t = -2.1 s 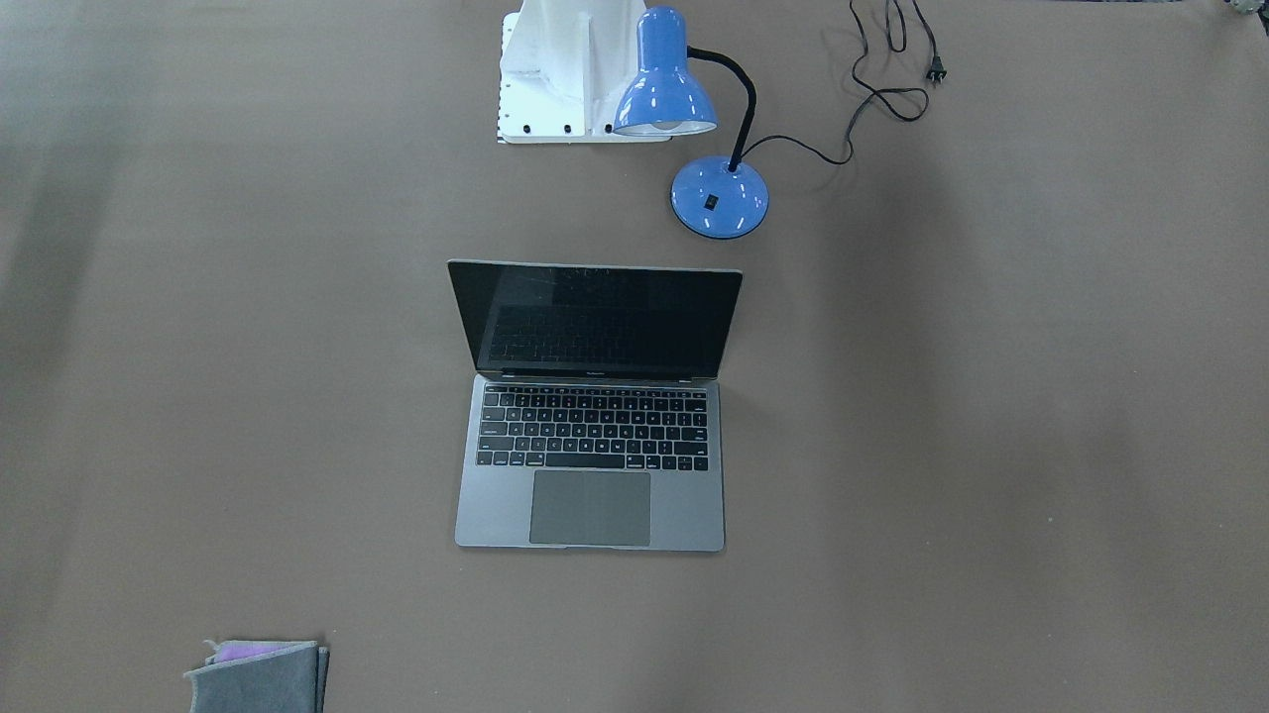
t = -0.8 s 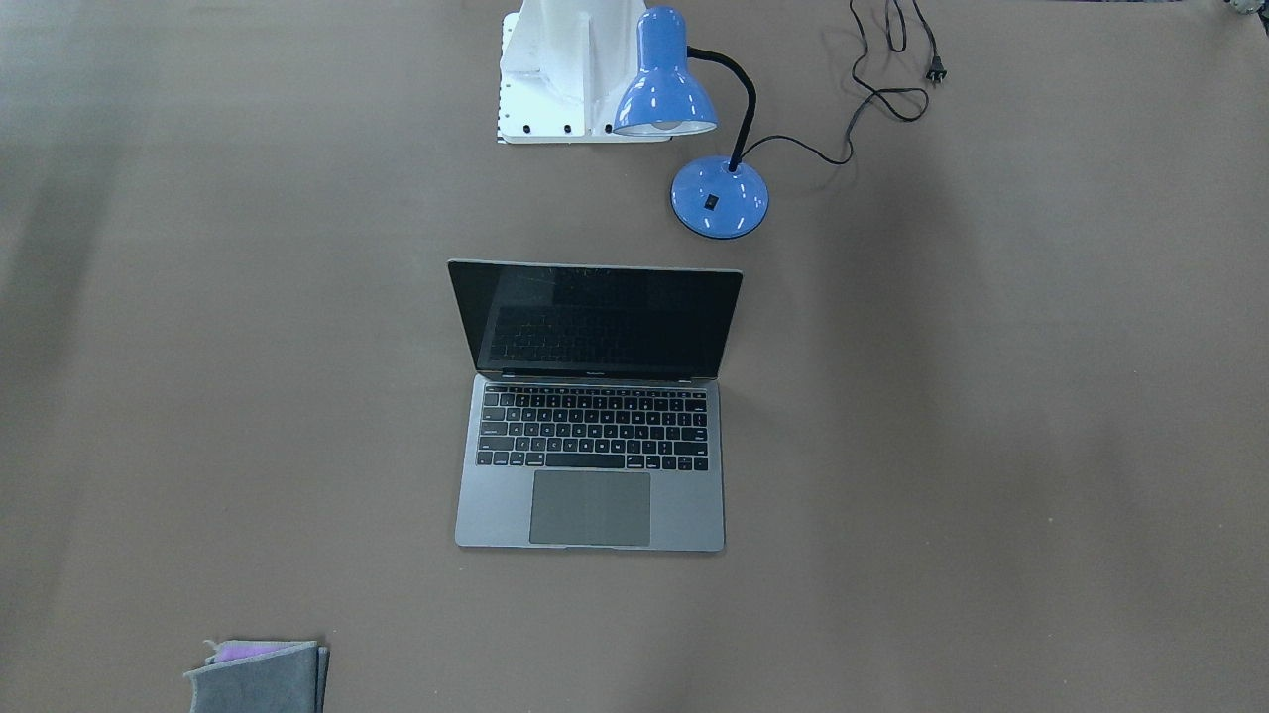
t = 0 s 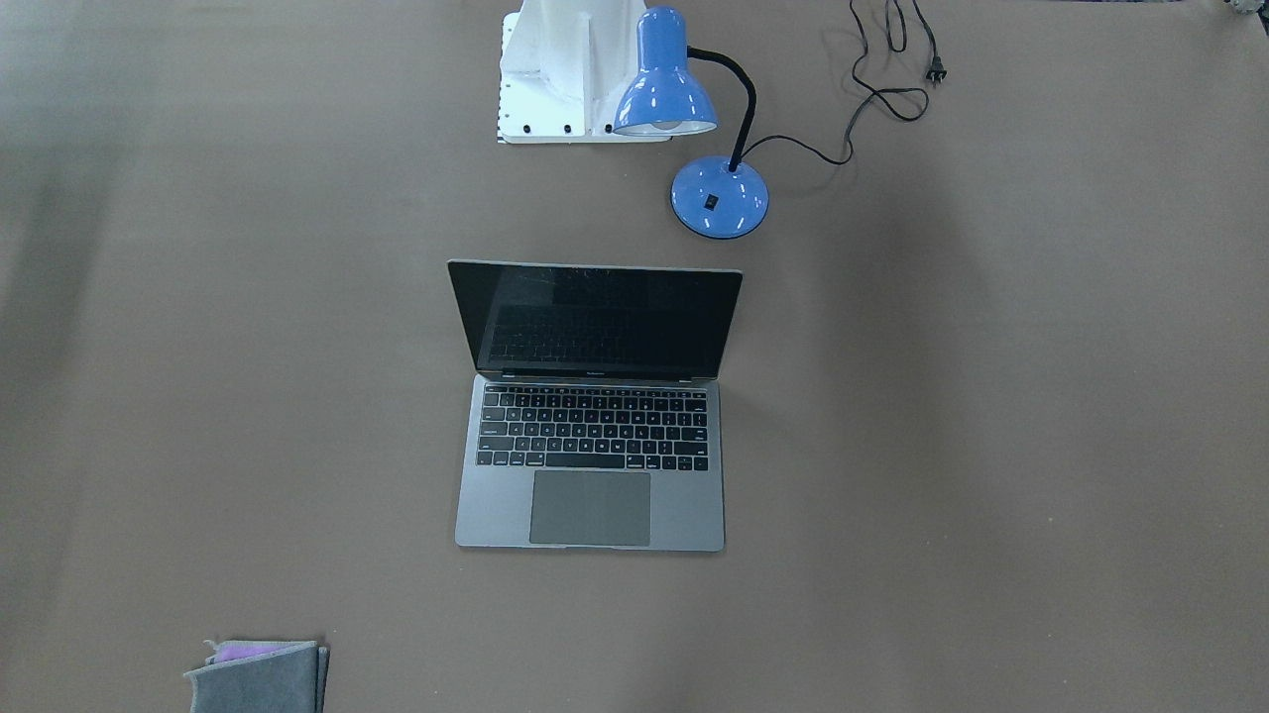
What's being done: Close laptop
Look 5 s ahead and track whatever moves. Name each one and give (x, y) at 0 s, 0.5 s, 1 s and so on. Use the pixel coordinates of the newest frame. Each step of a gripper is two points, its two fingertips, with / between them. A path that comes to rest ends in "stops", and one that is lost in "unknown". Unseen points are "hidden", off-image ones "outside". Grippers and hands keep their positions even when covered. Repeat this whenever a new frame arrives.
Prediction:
robot's left gripper: outside outside outside/(1243, 279) (1172, 329)/(1098, 289) (1022, 310)/(966, 268) (883, 273)/(877, 267) (796, 242)/(796, 242) (740, 226)/(740, 226) (717, 233)/(717, 233) (709, 244)/(709, 244) (699, 261)/(699, 261)
robot's right gripper: outside outside outside outside (97, 226)/(60, 245) (165, 219)/(164, 220) (284, 206)/(284, 206) (418, 204)/(418, 204) (488, 216)/(488, 216) (493, 247)/(493, 247) (475, 282)/(475, 282)

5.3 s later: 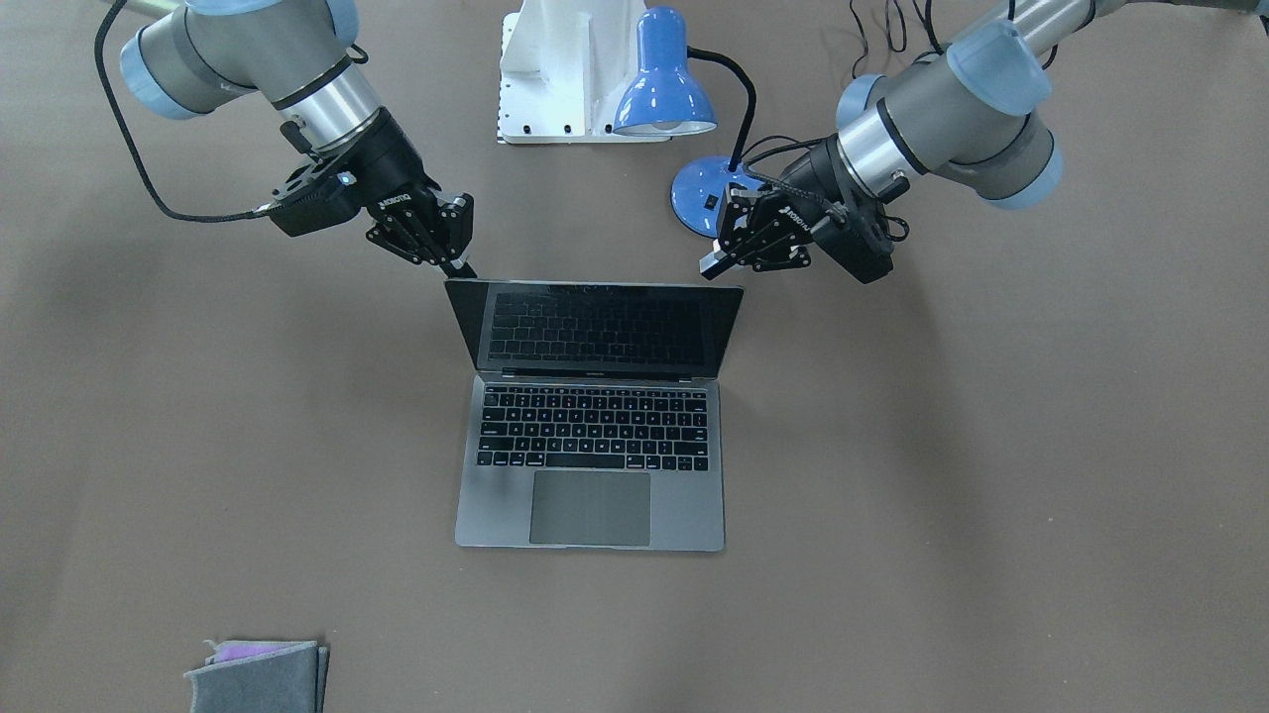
grey laptop: (593, 412) (593, 423) (592, 441) (591, 458) stops
robot's left gripper: (700, 277)/(700, 277) (707, 316)/(707, 316) (697, 358)/(697, 358) (698, 406)/(698, 406) (717, 468)/(717, 468) (731, 505)/(731, 505) (720, 501)/(720, 501) (736, 458)/(736, 458) (902, 387)/(890, 382) (1147, 373)/(1076, 339) outside/(1267, 304)
robot's right gripper: (472, 288)/(472, 288) (469, 302)/(469, 302) (465, 341)/(465, 341) (455, 403)/(455, 403) (461, 438)/(461, 438) (458, 471)/(458, 471) (453, 481)/(453, 481) (425, 473)/(425, 473) (285, 467)/(256, 466) (84, 416)/(5, 422) outside

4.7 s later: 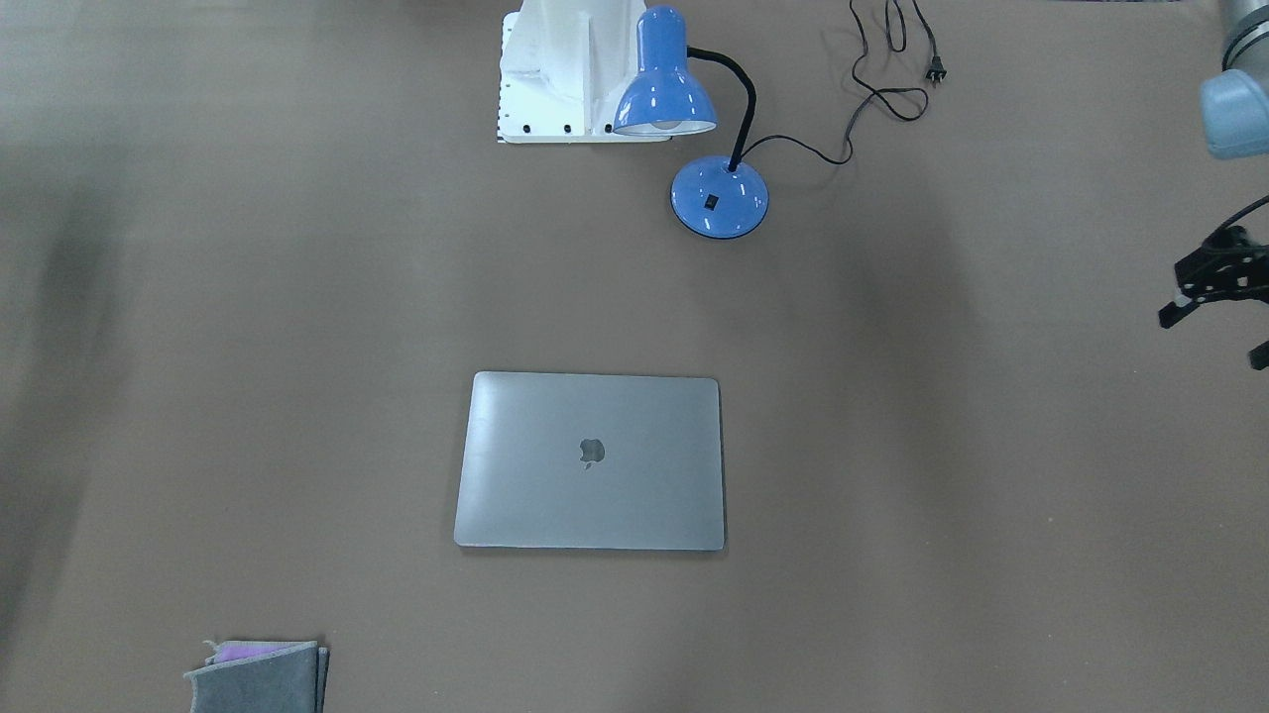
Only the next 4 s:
robot's left gripper: (1241, 361)/(1156, 323) outside outside outside outside stops

